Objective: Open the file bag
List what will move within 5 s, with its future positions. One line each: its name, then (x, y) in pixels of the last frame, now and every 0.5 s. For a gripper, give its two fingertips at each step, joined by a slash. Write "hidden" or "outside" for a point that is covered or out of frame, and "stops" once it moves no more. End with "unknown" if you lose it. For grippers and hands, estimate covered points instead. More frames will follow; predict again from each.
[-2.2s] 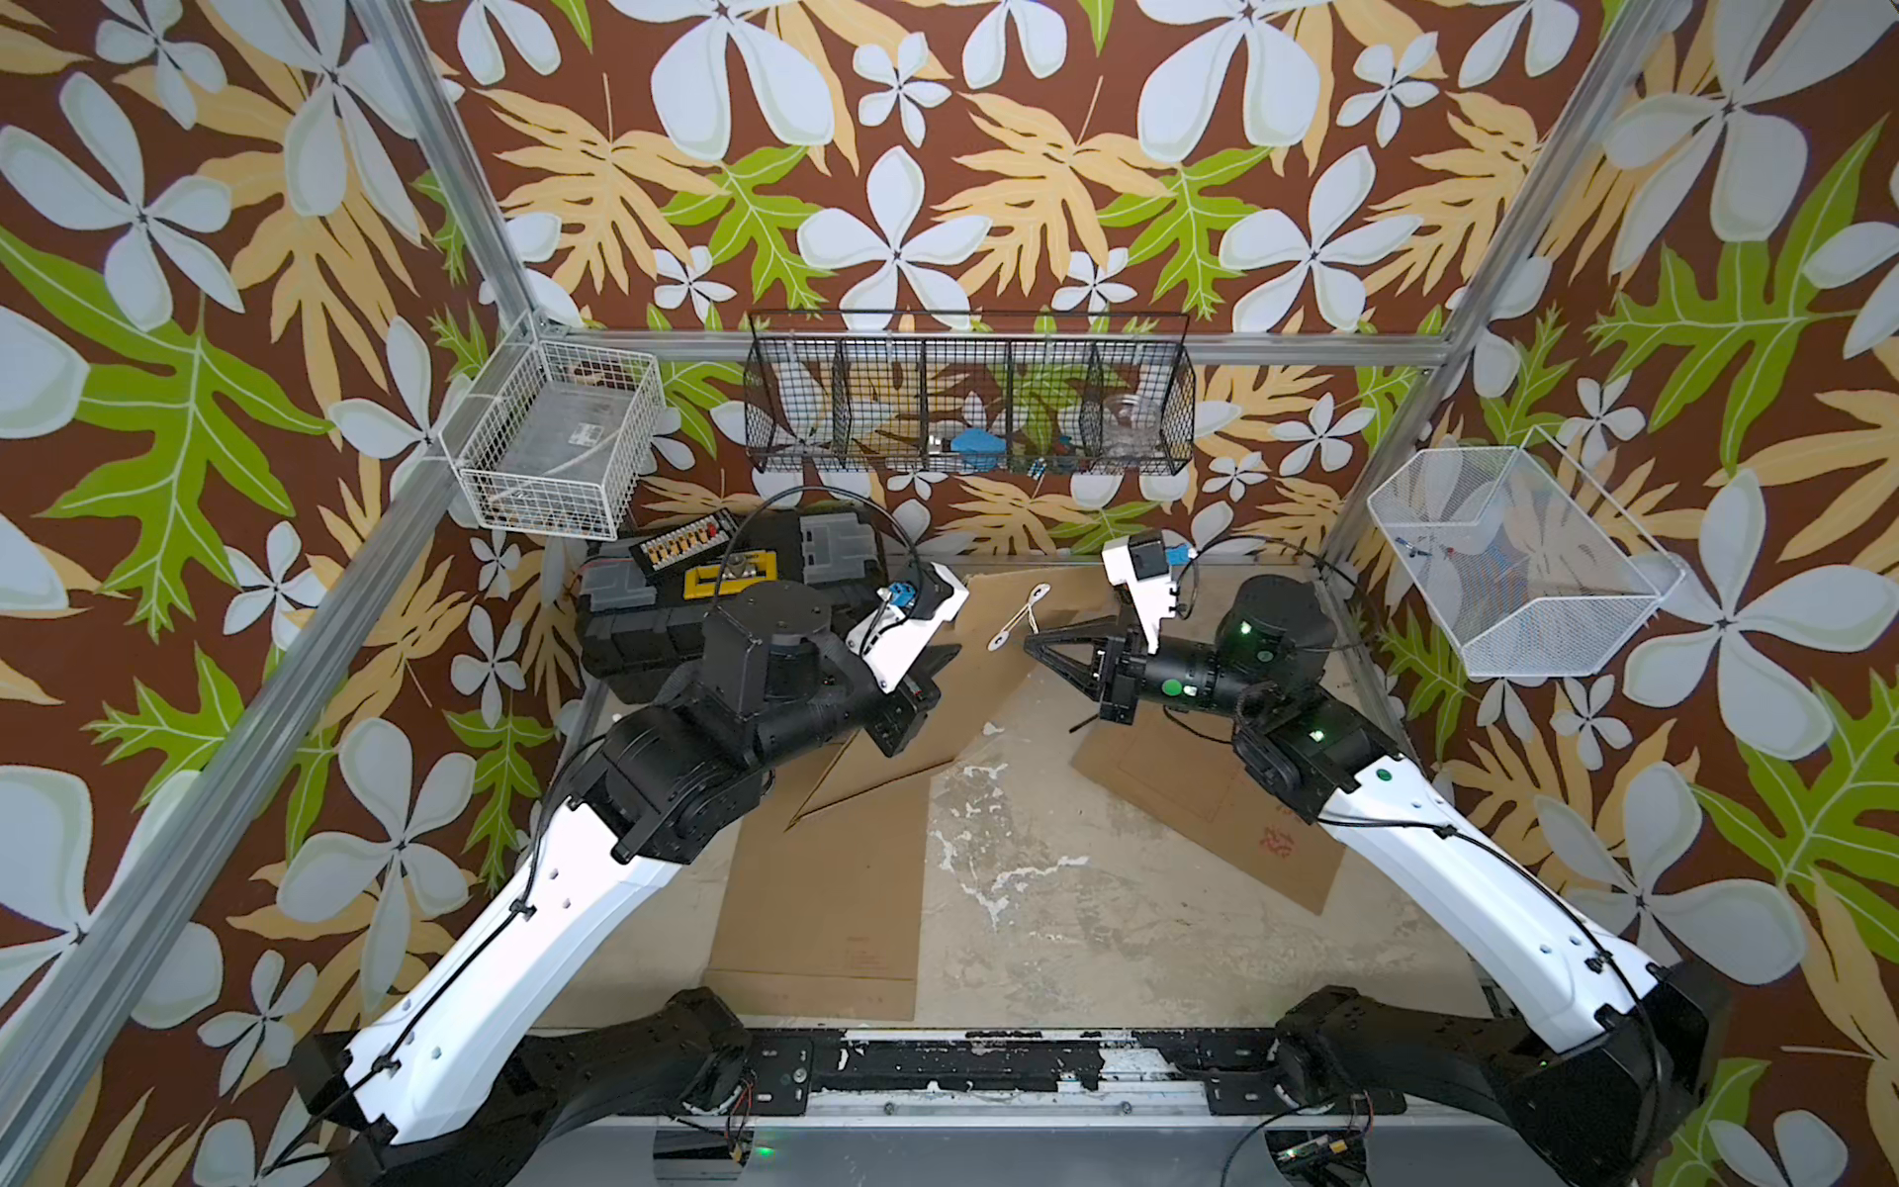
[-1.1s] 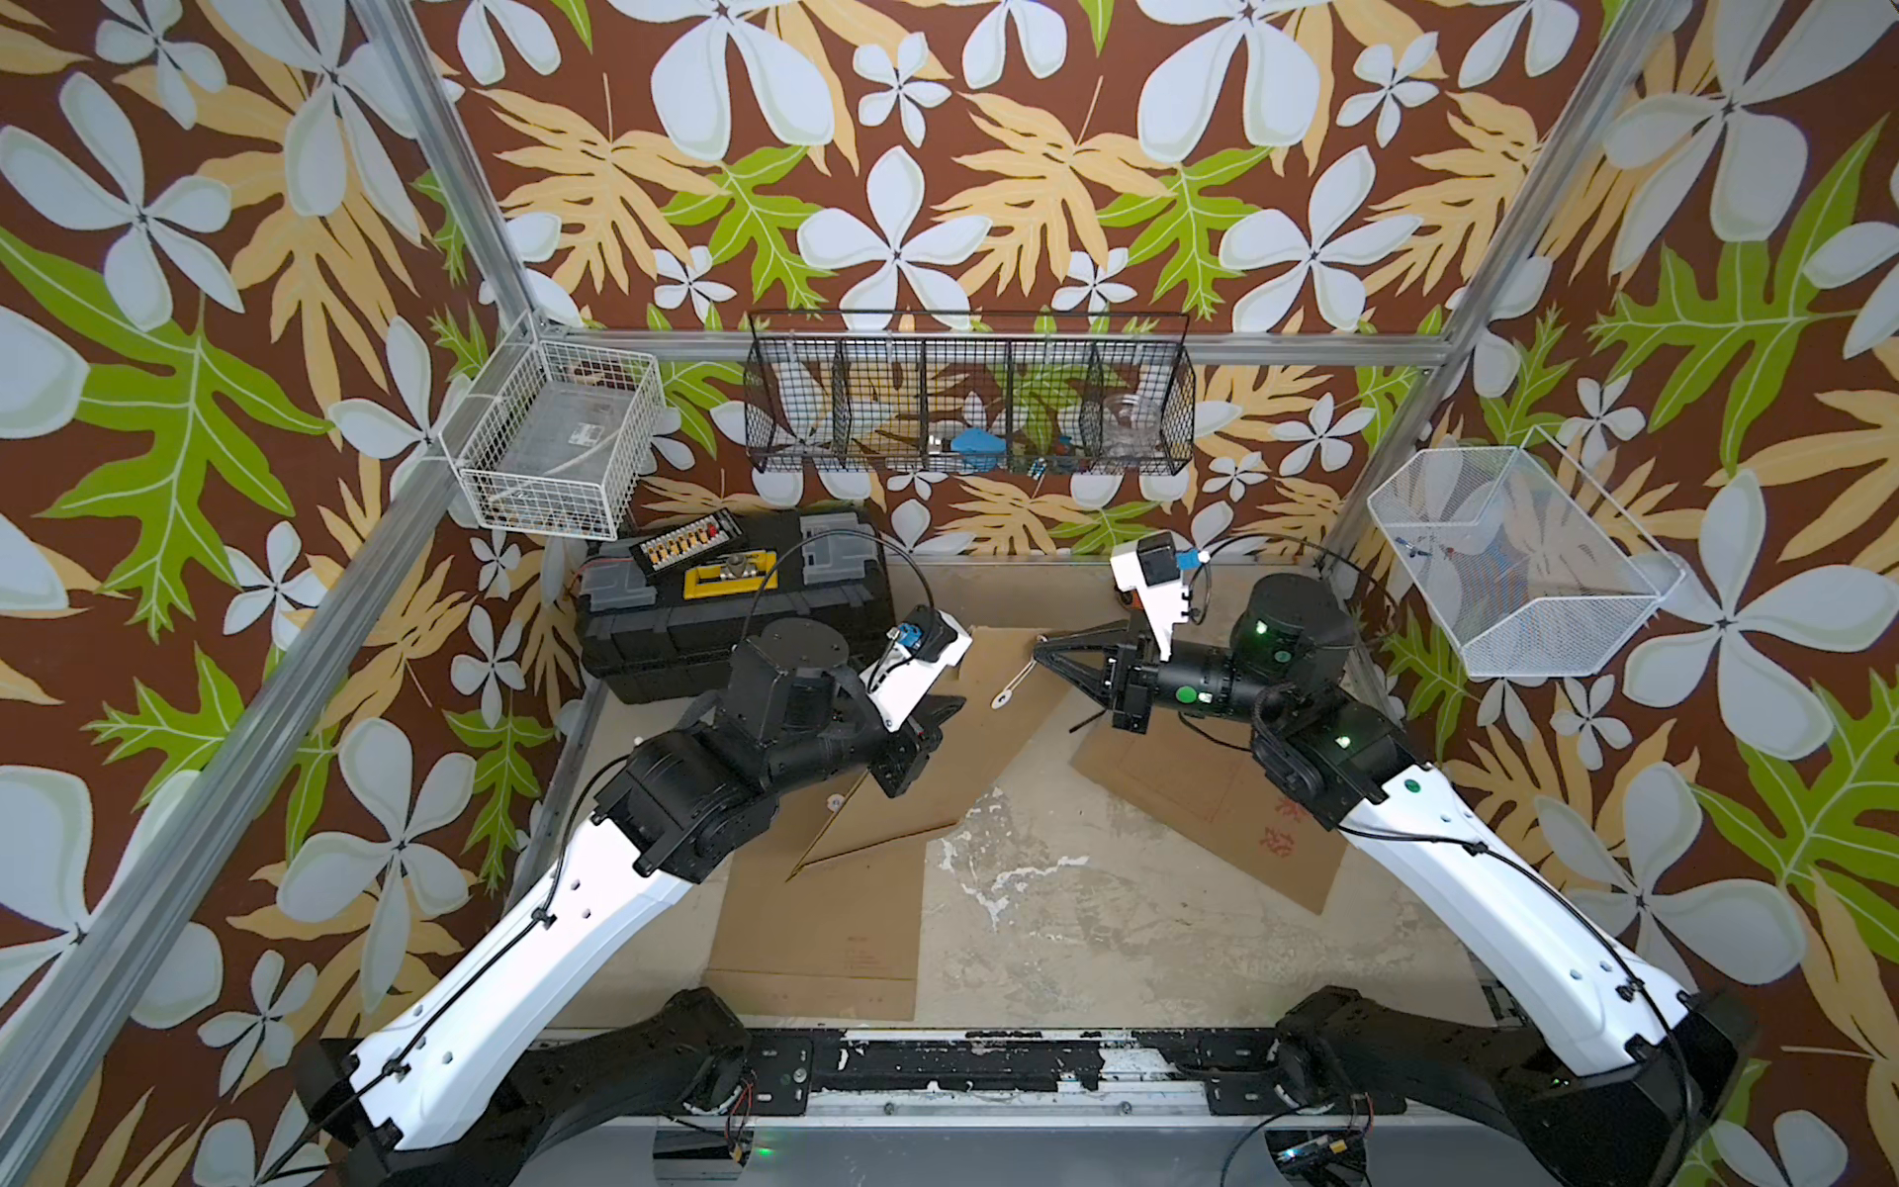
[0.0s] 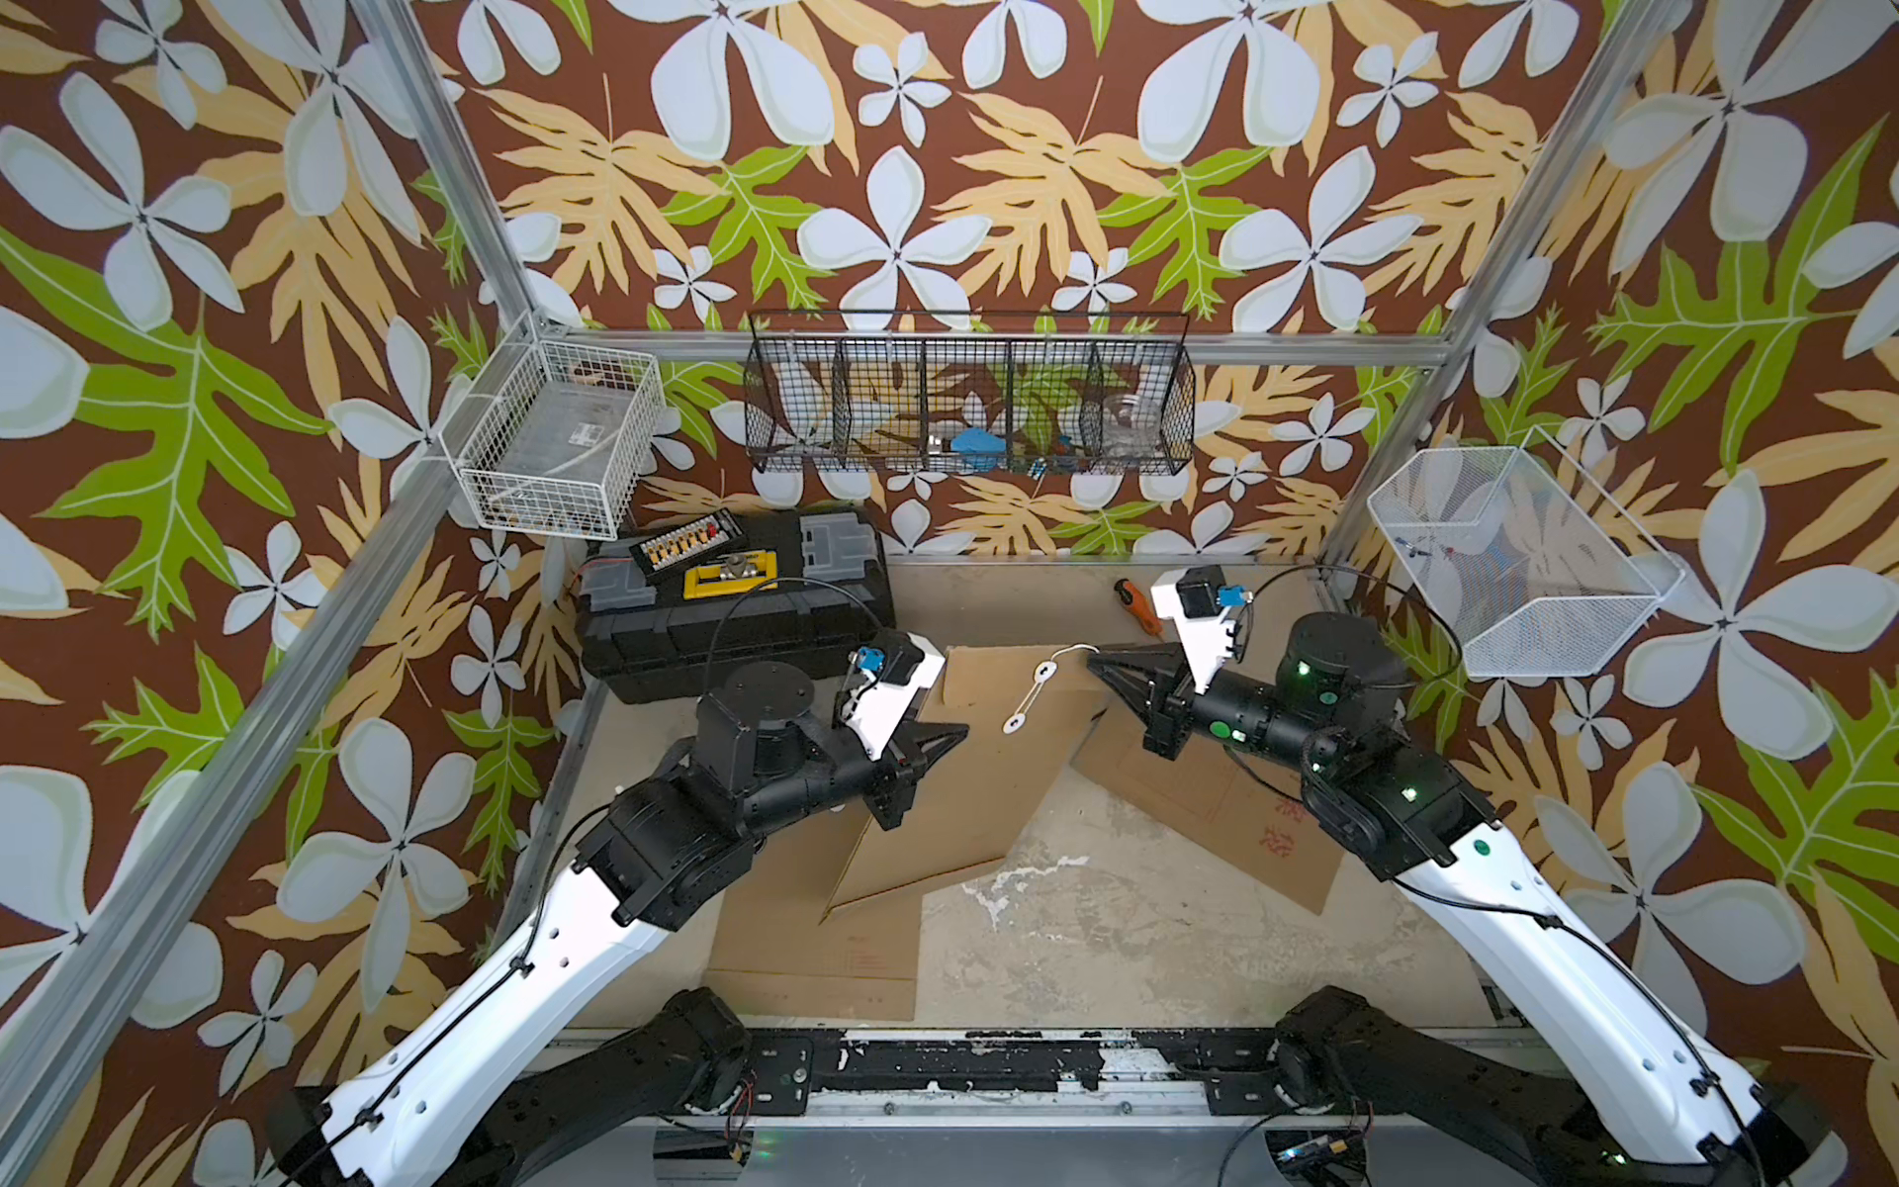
brown paper file bag: (964, 769) (995, 768) (1006, 766) (1006, 763) (1003, 760) (997, 754) (990, 747) (986, 745) (990, 749) (995, 768) (997, 780)
robot's left gripper: (965, 729)/(967, 732) (969, 734)/(971, 737) (975, 730)/(978, 733) (977, 729)/(979, 731) (976, 725)/(979, 727) (980, 719)/(982, 721) (966, 712)/(970, 714) (983, 714)/(986, 716) (991, 723)/(994, 725) (1007, 745)/(1010, 747) (1006, 753)/(1009, 755)
robot's right gripper: (1089, 660)/(1089, 659) (1095, 665)/(1096, 664) (1091, 682)/(1092, 681) (1080, 712)/(1080, 710) (1067, 741)/(1068, 739) (1057, 751)/(1058, 750) (1050, 739)/(1050, 737) (1027, 726)/(1027, 725) (1033, 695)/(1034, 693) (1057, 668)/(1058, 666) (1071, 668)/(1072, 666)

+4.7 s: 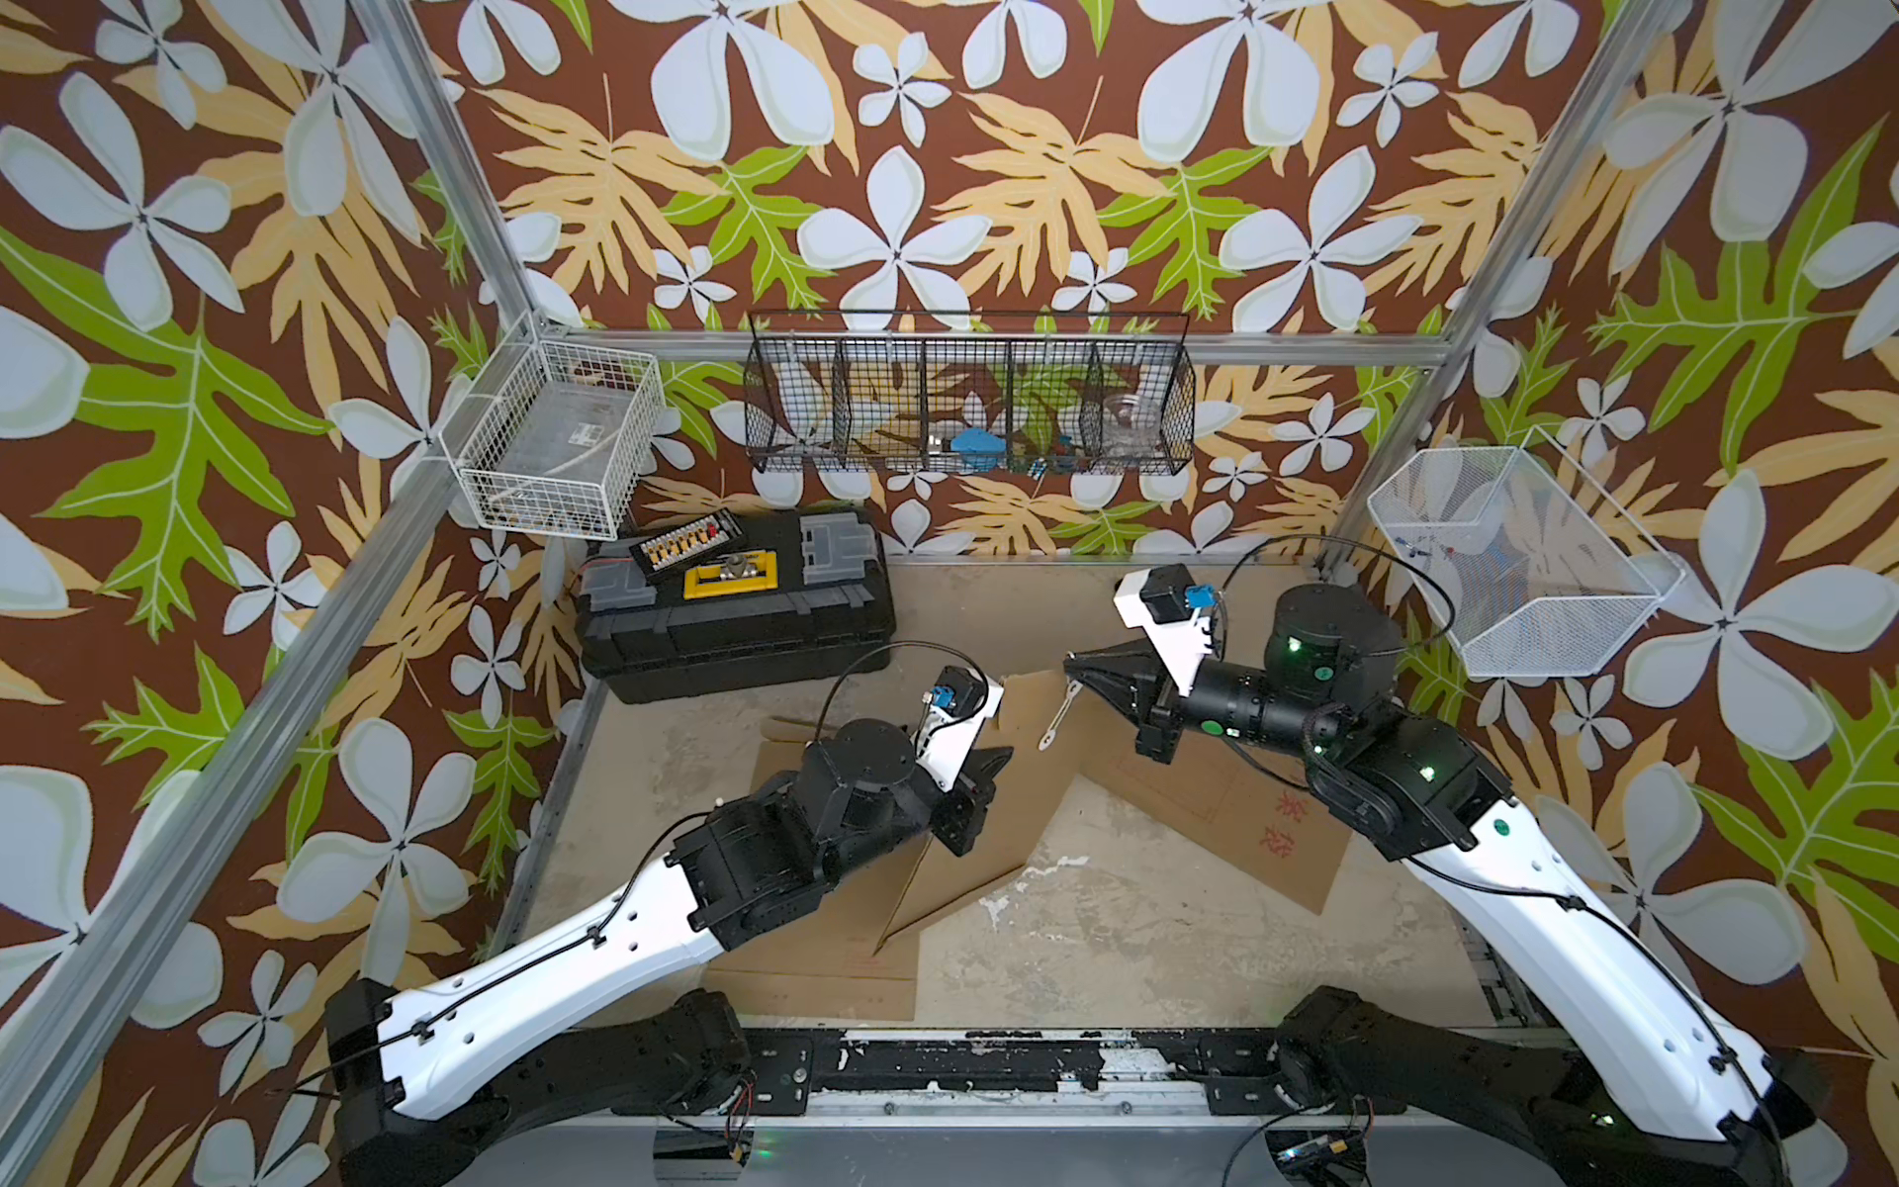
brown paper file bag: (997, 777) (997, 781) (997, 783) (997, 783) (997, 783) (1007, 776) (1036, 762) (1041, 747) stops
robot's left gripper: (1007, 750)/(1010, 753) (1004, 754)/(1007, 757) (1005, 753)/(1008, 756) (1005, 751)/(1008, 754) (1003, 752)/(1006, 755) (1001, 743)/(1004, 745) (1016, 718)/(1019, 720) (1012, 703)/(1014, 705) stops
robot's right gripper: (1065, 666)/(1066, 664) (1091, 661)/(1092, 659) (1112, 648)/(1113, 646) (1131, 643)/(1132, 642) (1155, 642)/(1156, 642) (1149, 655)/(1150, 654) (1153, 659)/(1154, 658) (1147, 668)/(1148, 668) (1124, 697)/(1124, 696) (1105, 718)/(1106, 717) (1087, 751)/(1087, 749)

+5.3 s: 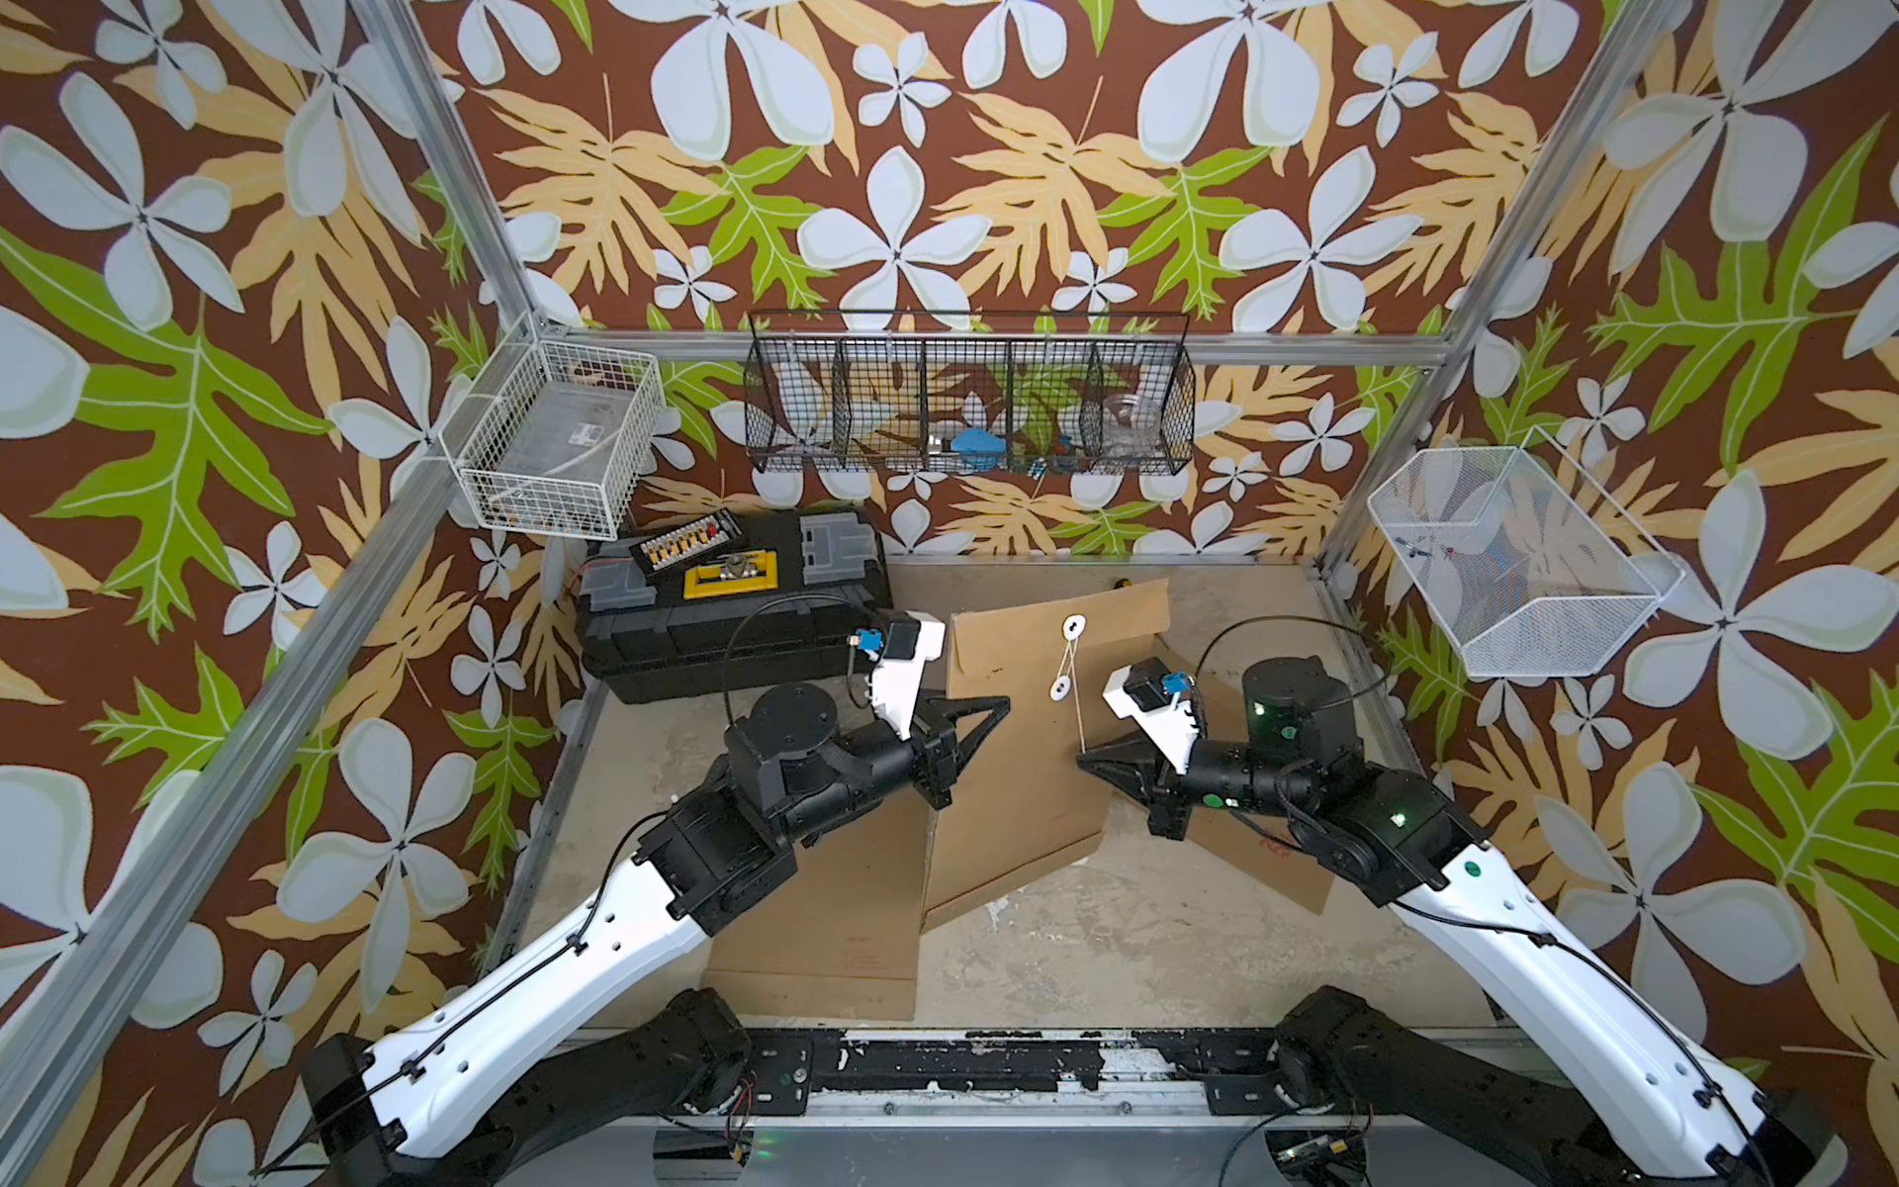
brown paper file bag: (1036, 742) (1030, 731) (1013, 720) (997, 718) (999, 737) (1003, 758) stops
robot's left gripper: (1004, 699)/(1006, 701) (1003, 696)/(1006, 697) (992, 672)/(996, 674) (998, 683)/(1002, 685) (999, 695)/(1002, 698) (1019, 726)/(1023, 728) (1031, 738)/(1034, 741) (1034, 741)/(1036, 744) (1028, 741)/(1031, 744) stops
robot's right gripper: (1078, 762)/(1079, 761) (1078, 748)/(1079, 747) (1061, 736)/(1061, 735) (1032, 731)/(1032, 730) (1043, 710)/(1044, 709) (1061, 673)/(1061, 672) (1087, 654)/(1088, 653) (1107, 636)/(1108, 634) (1153, 616)/(1155, 615) (1189, 619)/(1191, 619) (1215, 620)/(1218, 619)

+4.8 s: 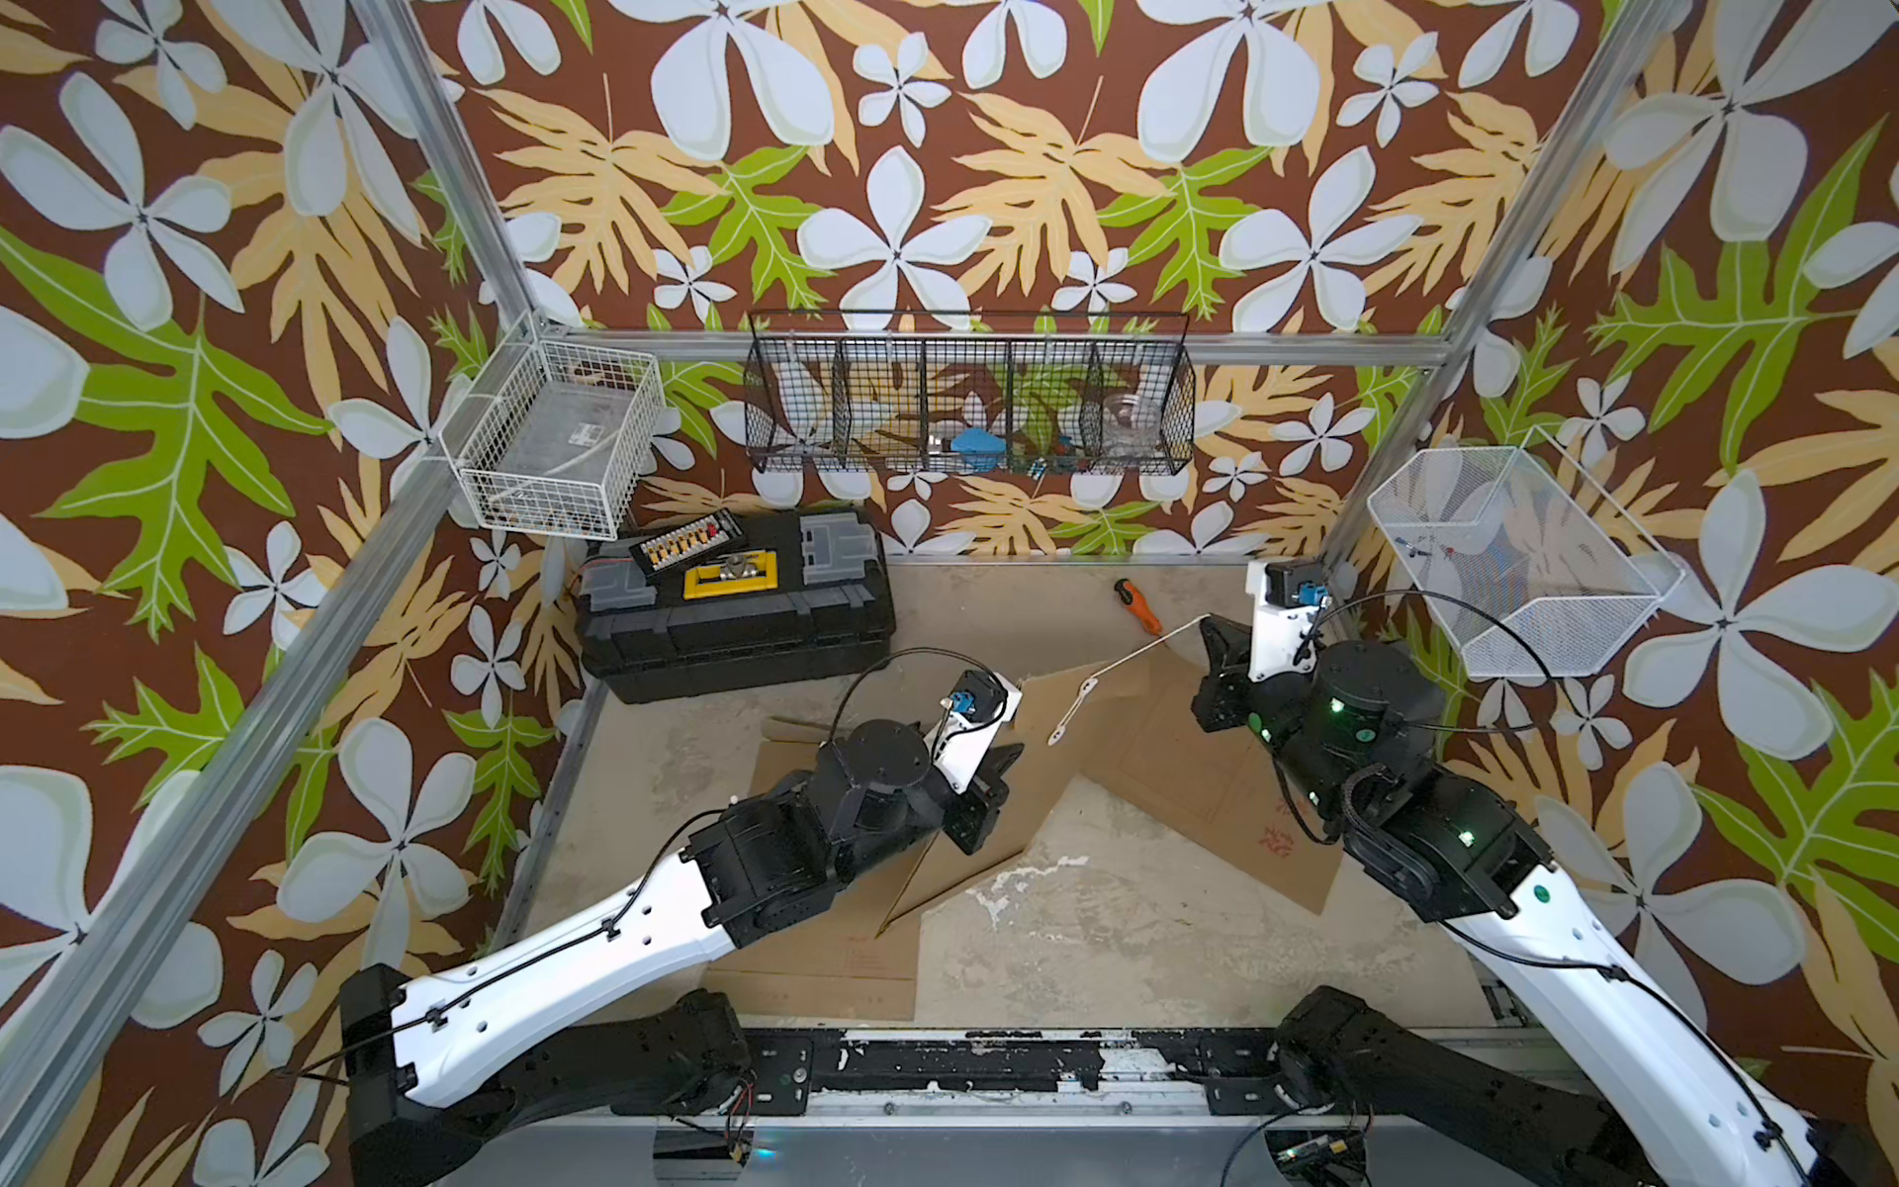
brown paper file bag: (1000, 777) (1005, 760) (1037, 716) (1046, 677) (1046, 651) (1041, 642) (1034, 637) (1019, 633) (972, 619) (953, 596) (967, 617)
robot's left gripper: (1018, 746)/(1021, 749) (1011, 738)/(1014, 741) (1015, 679)/(1018, 681) (1008, 632)/(1011, 634) (998, 613)/(1000, 614) (991, 599)/(993, 601) (987, 601)/(989, 602) (977, 598)/(979, 600) (925, 583)/(928, 584) (929, 568)/(932, 569) (952, 589)/(956, 590)
robot's right gripper: (1203, 620)/(1205, 620) (1208, 631)/(1210, 630) (1184, 631)/(1186, 630) (1165, 655)/(1166, 654) (1133, 719)/(1135, 717) (1111, 752)/(1113, 750) (1096, 765)/(1098, 764) (1076, 774)/(1077, 772) (1058, 736)/(1059, 735) (999, 721)/(999, 719) (979, 737)/(979, 736)

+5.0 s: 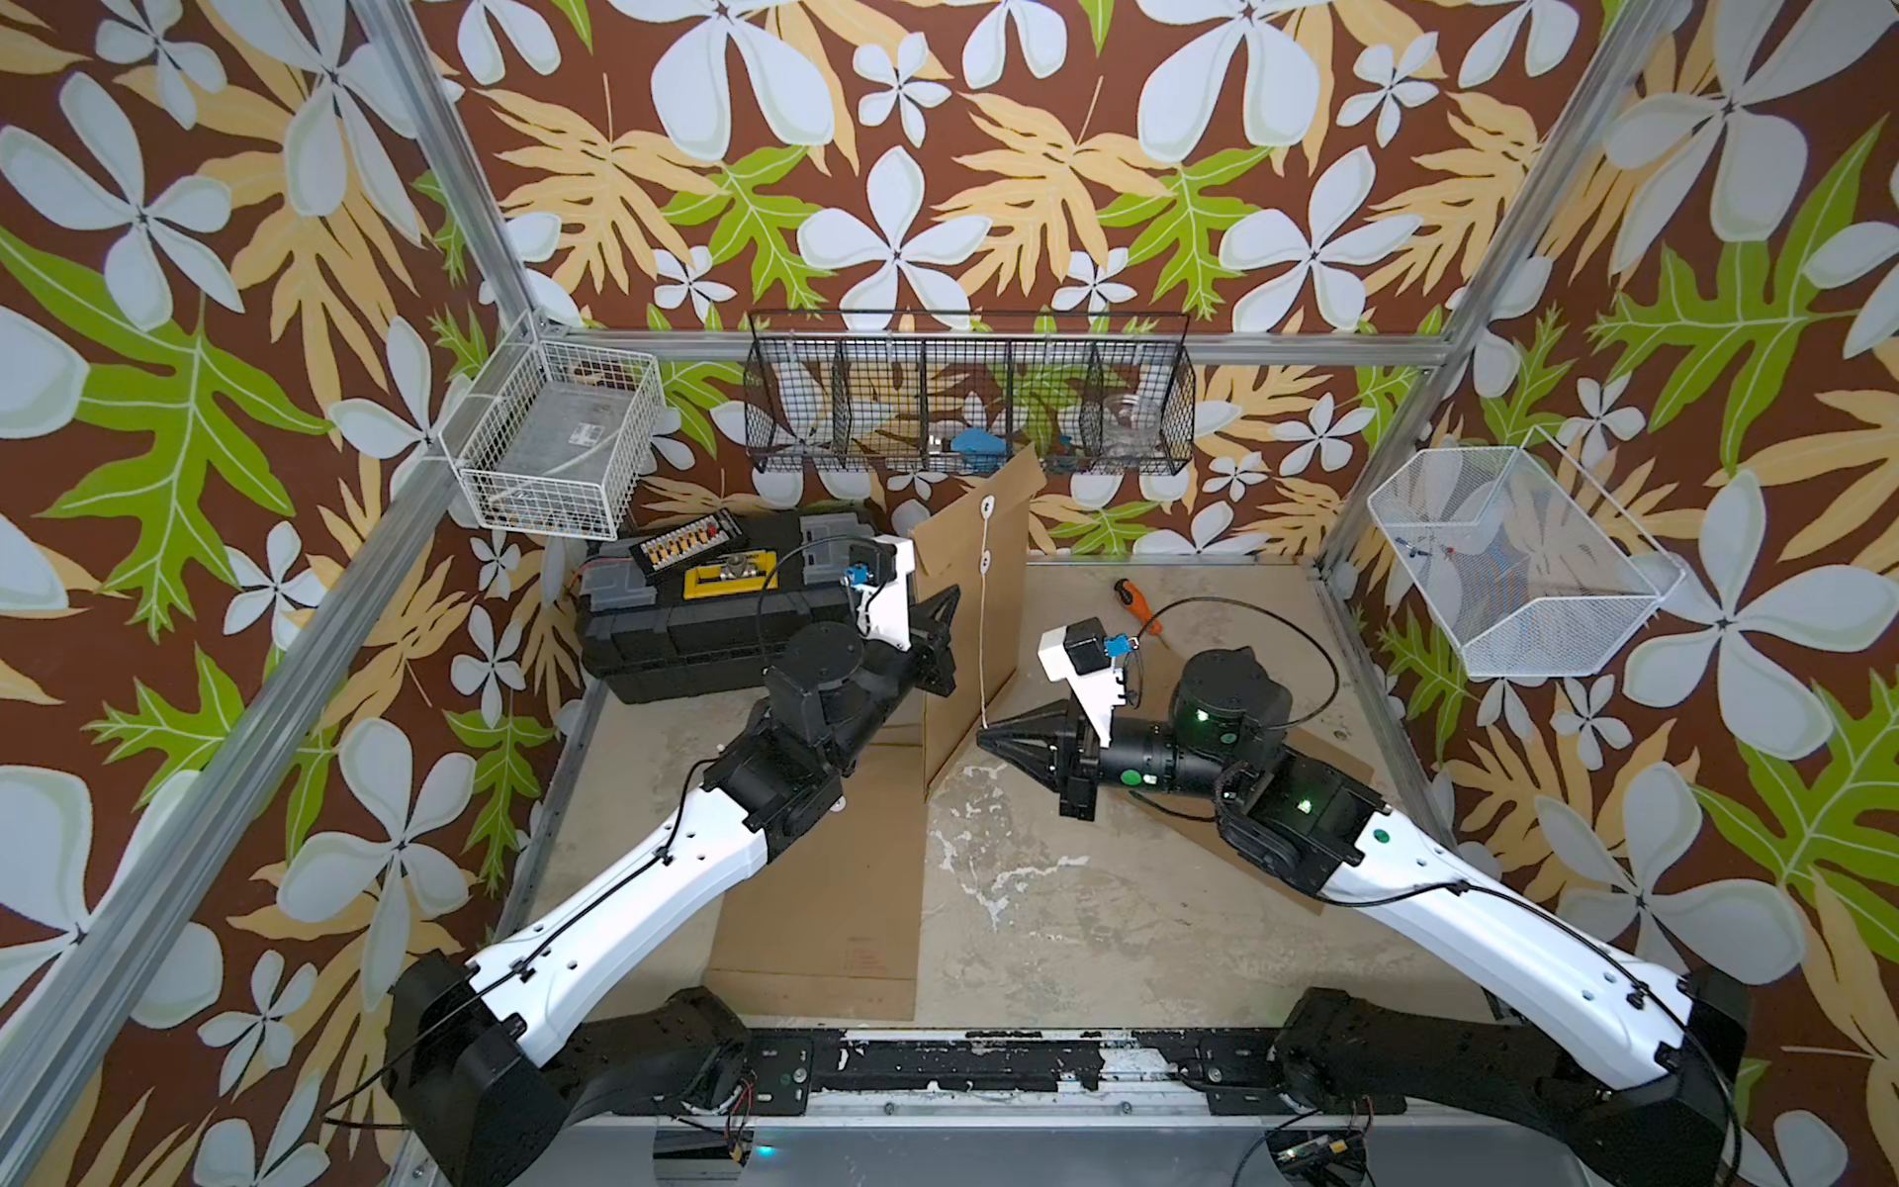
brown paper file bag: (967, 617) (973, 626) (973, 643) (957, 647) (943, 666) (945, 687) (968, 712) (959, 727) (961, 755) (976, 781) (991, 807)
robot's left gripper: (952, 589)/(956, 590) (956, 595)/(959, 596) (961, 611)/(965, 613) (944, 613)/(948, 615) (924, 628)/(928, 629) (926, 646)/(929, 647) (944, 672)/(947, 673) (925, 687)/(928, 689) (945, 722)/(948, 725) (966, 751)/(968, 754) (971, 761)/(973, 764)
robot's right gripper: (979, 737)/(979, 736) (976, 750)/(976, 748) (985, 750)/(985, 748) (1038, 704)/(1038, 703) (1115, 677)/(1116, 676) (1216, 646)/(1217, 646) (1250, 639)/(1251, 639) (1264, 630)/(1266, 630) (1246, 581)/(1248, 580) (1205, 509)/(1207, 509) (1106, 500)/(1107, 499)

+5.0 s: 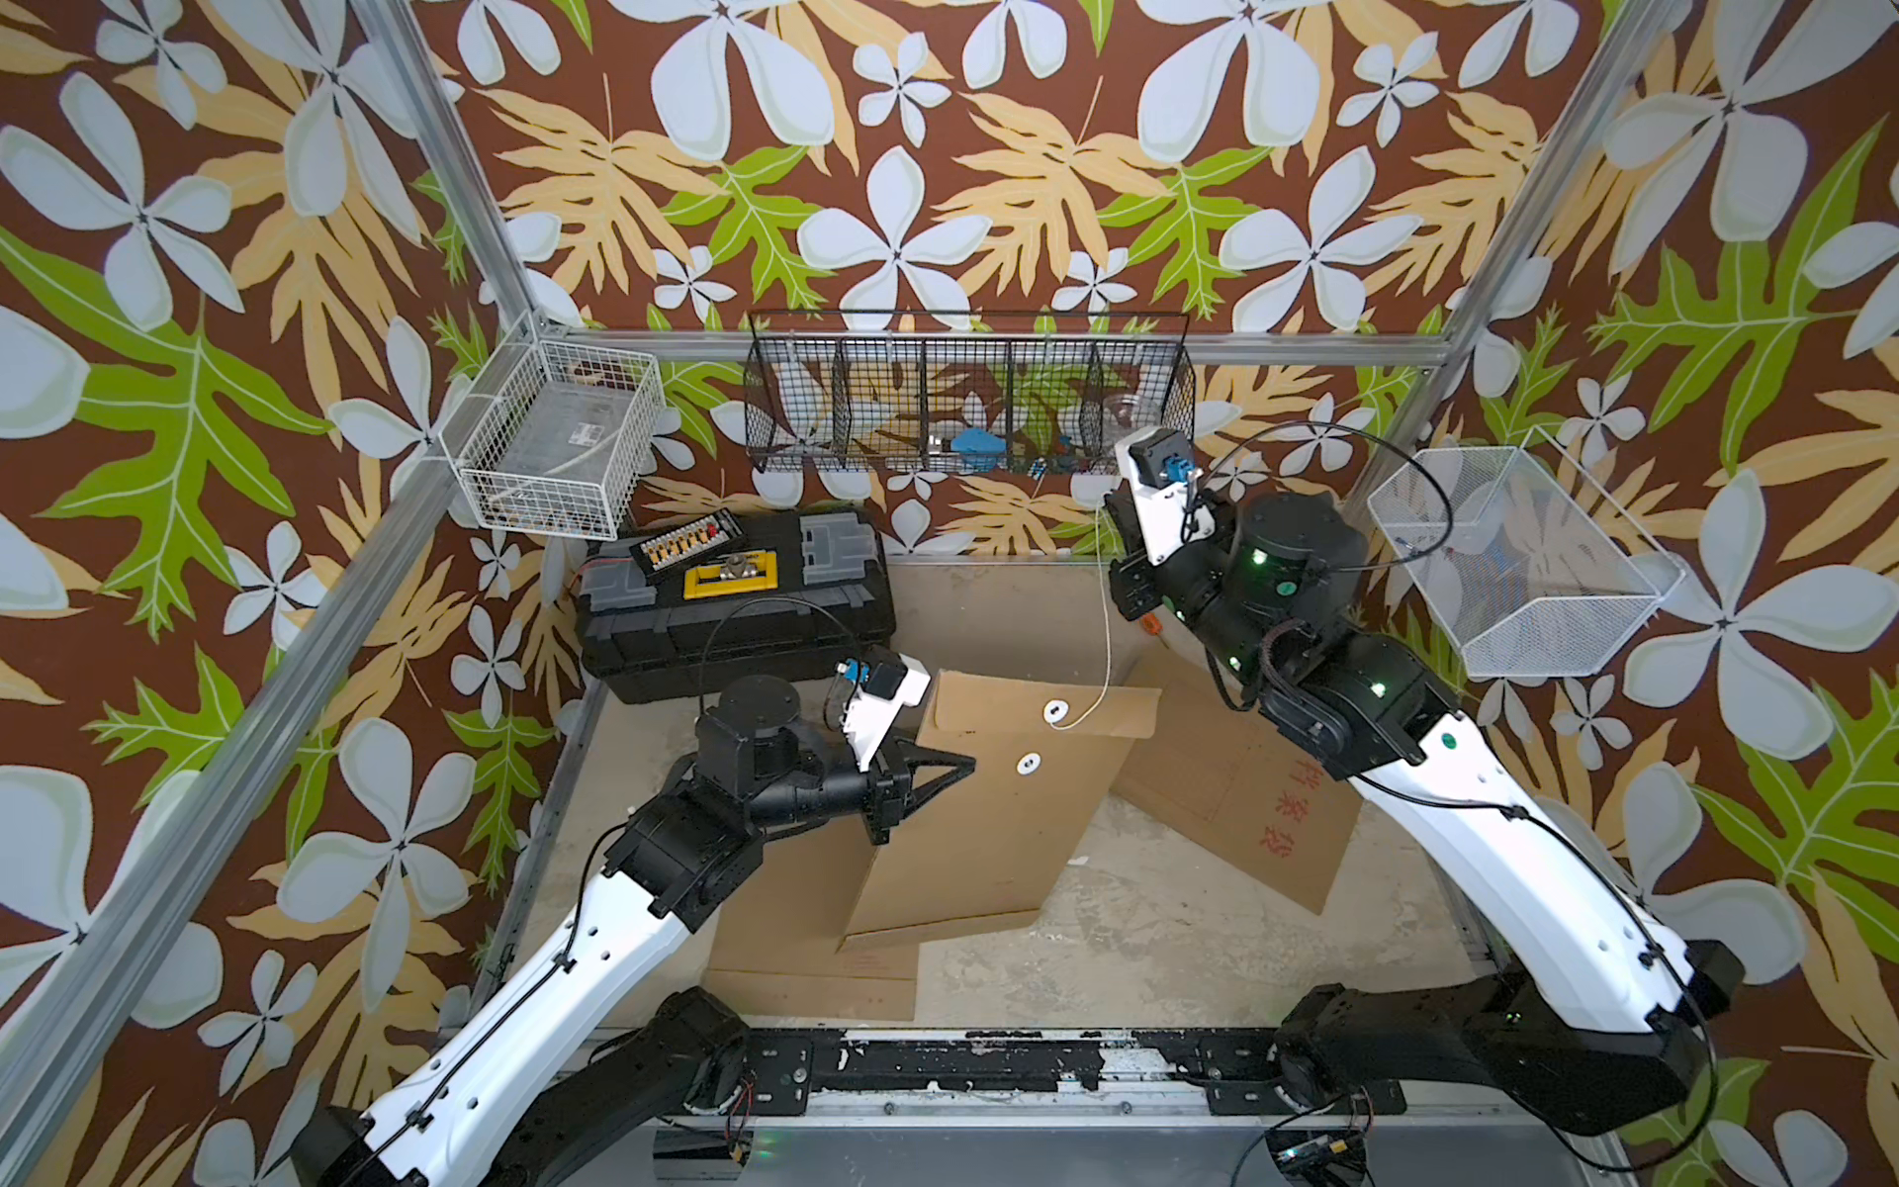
brown paper file bag: (991, 807) (991, 813) (991, 819) (990, 793) (986, 721) (983, 649) (1013, 659) (1036, 684) stops
robot's left gripper: (971, 761)/(973, 764) (968, 766)/(970, 769) (963, 777)/(964, 779) (961, 780)/(963, 783) (946, 746)/(948, 749) (952, 615)/(955, 618) (977, 604)/(979, 607) (973, 644)/(974, 648) (972, 665)/(974, 670) stops
robot's right gripper: (1106, 500)/(1107, 499) (1035, 526)/(1079, 500) (1063, 544)/(1112, 526) (1102, 572)/(1149, 561) (1146, 591)/(1190, 591) (1158, 601)/(1193, 593) (1190, 606)/(1209, 564) (1182, 610)/(1189, 564) (1205, 592)/(1207, 537) (1186, 604)/(1182, 570) (1179, 597)/(1178, 594)

